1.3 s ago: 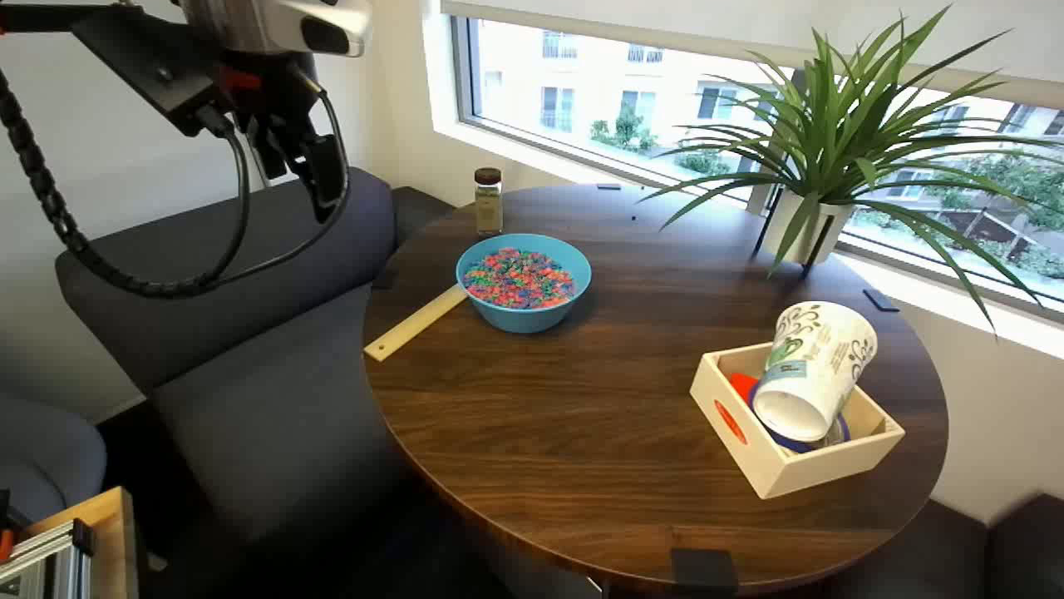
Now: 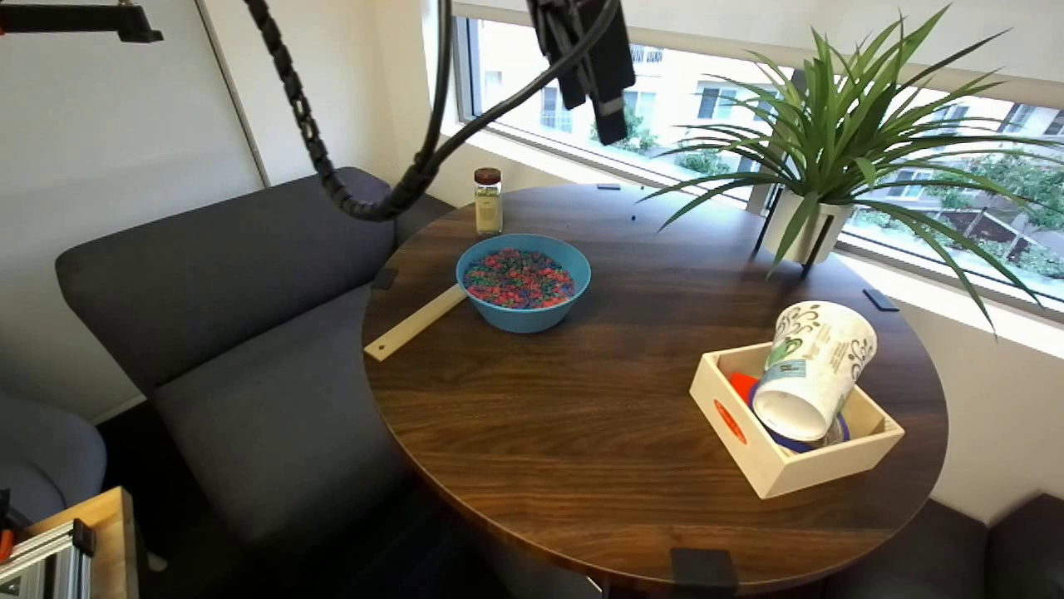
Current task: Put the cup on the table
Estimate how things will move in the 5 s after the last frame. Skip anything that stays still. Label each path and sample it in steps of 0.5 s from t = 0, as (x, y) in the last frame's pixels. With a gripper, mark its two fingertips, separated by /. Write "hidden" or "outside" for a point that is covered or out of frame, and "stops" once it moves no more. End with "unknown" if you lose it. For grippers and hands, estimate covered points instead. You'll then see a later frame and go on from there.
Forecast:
gripper: (613, 140)/(576, 109) (679, 130)/(649, 115) (671, 147)/(645, 138) (746, 235)/(704, 228) (748, 240)/(718, 231) (798, 279)/(798, 258) (809, 298)/(818, 273) (806, 298)/(814, 272) (810, 320)/(820, 289) (812, 358)/(823, 331) (808, 346)/(811, 338)

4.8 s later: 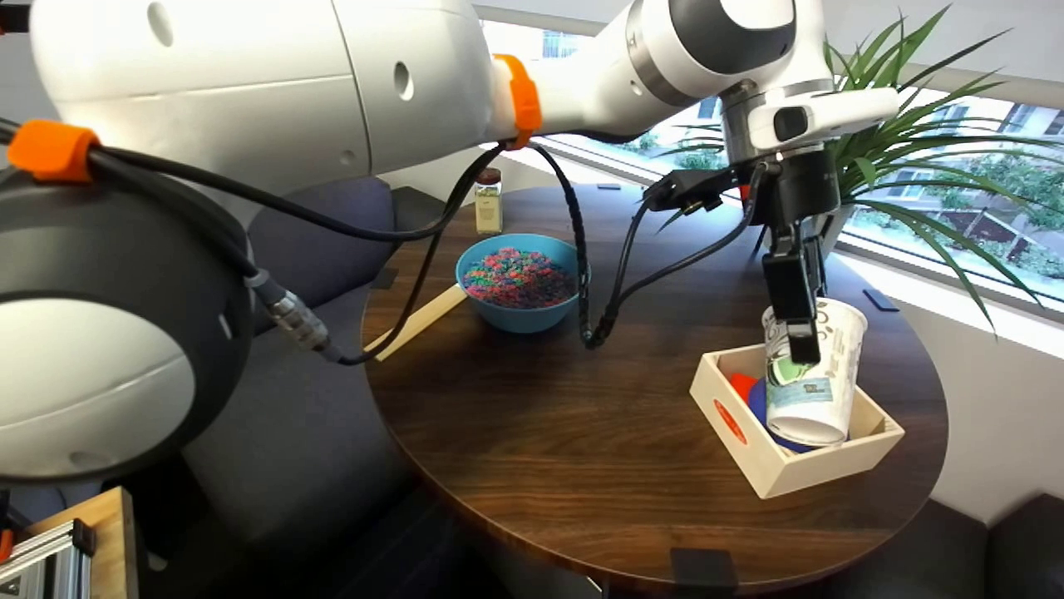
patterned white paper cup: (813, 371) (798, 336) (782, 274) (725, 193) (662, 173) (657, 185) (671, 197) (685, 210) (699, 223) (687, 251) (665, 284)
gripper: (811, 360)/(818, 344) (802, 327)/(802, 327) (810, 272)/(810, 272) (735, 182)/(734, 181) (671, 176)/(670, 175) (664, 191)/(663, 190) (738, 219)/(737, 218) (765, 253)/(763, 252) (751, 243)/(750, 242) (708, 248)/(707, 248) (687, 286)/(686, 286)

